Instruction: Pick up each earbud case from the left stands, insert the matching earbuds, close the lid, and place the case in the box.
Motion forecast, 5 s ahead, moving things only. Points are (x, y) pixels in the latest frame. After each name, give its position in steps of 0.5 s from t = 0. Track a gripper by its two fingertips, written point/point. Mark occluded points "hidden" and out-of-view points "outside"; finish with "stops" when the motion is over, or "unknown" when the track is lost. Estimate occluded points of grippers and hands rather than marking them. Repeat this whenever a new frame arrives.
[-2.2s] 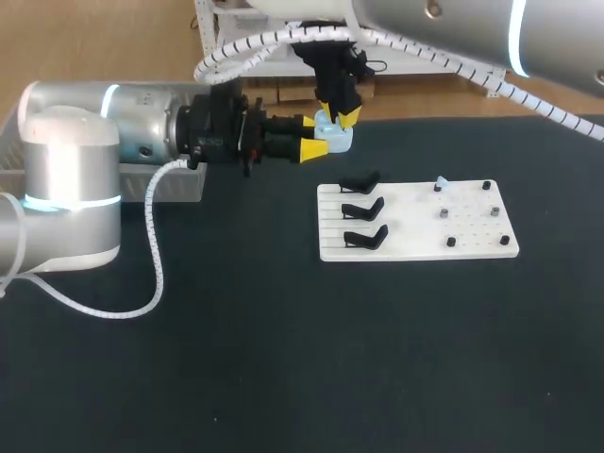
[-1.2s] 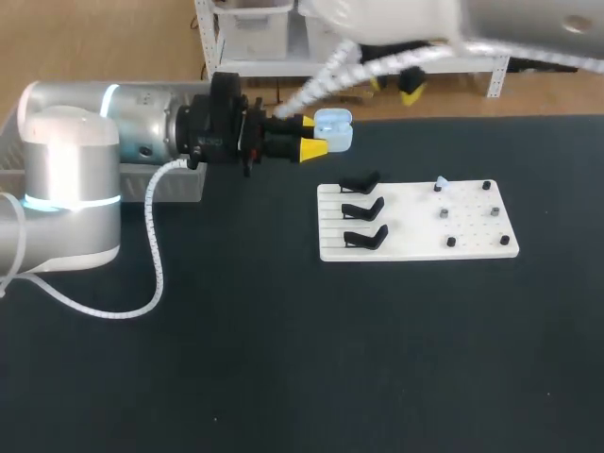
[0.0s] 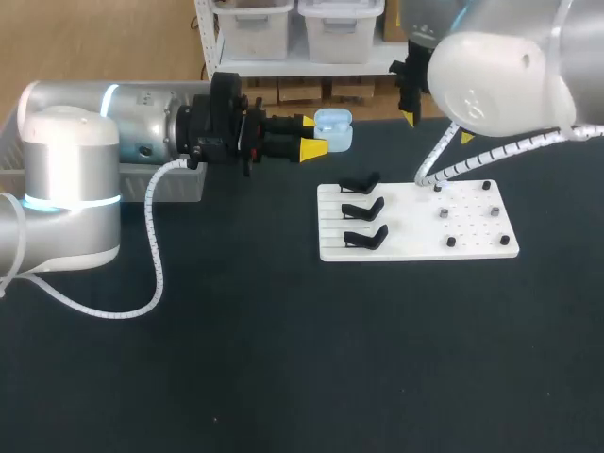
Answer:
robot's right gripper: (420, 125)/(463, 140) (413, 122)/(469, 142) (421, 157)/(480, 164) (437, 169)/(467, 172) (431, 178)/(455, 181) (435, 180)/(455, 183) (438, 183)/(453, 186) stops

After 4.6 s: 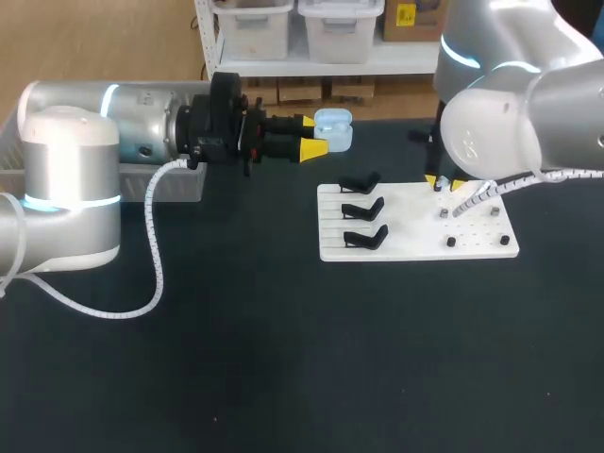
light blue earbud: (442, 182) (442, 182) (442, 182) (444, 162) (445, 119) (430, 99) (418, 95) (402, 98) (365, 107) (338, 114) (335, 117)
robot's right gripper: (436, 186)/(452, 188) (439, 186)/(451, 188) (439, 186)/(449, 188) (442, 168)/(452, 169) (441, 119)/(453, 119) (426, 104)/(438, 102) (416, 96)/(429, 93) (402, 96)/(414, 93) (363, 111)/(375, 106) (329, 115)/(340, 110) (323, 121)/(334, 116)

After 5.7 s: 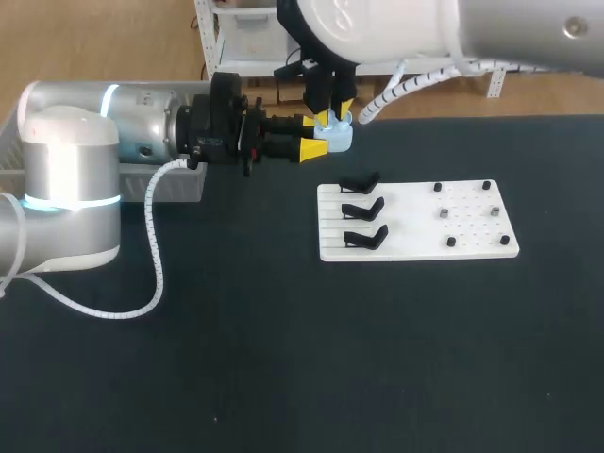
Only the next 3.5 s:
robot's right gripper: (326, 122)/(337, 117) (325, 122)/(336, 117) (323, 126)/(334, 121) (307, 126)/(339, 111) (337, 82)/(401, 71) (344, 91)/(408, 90) (340, 111)/(404, 107) (347, 83)/(414, 81)

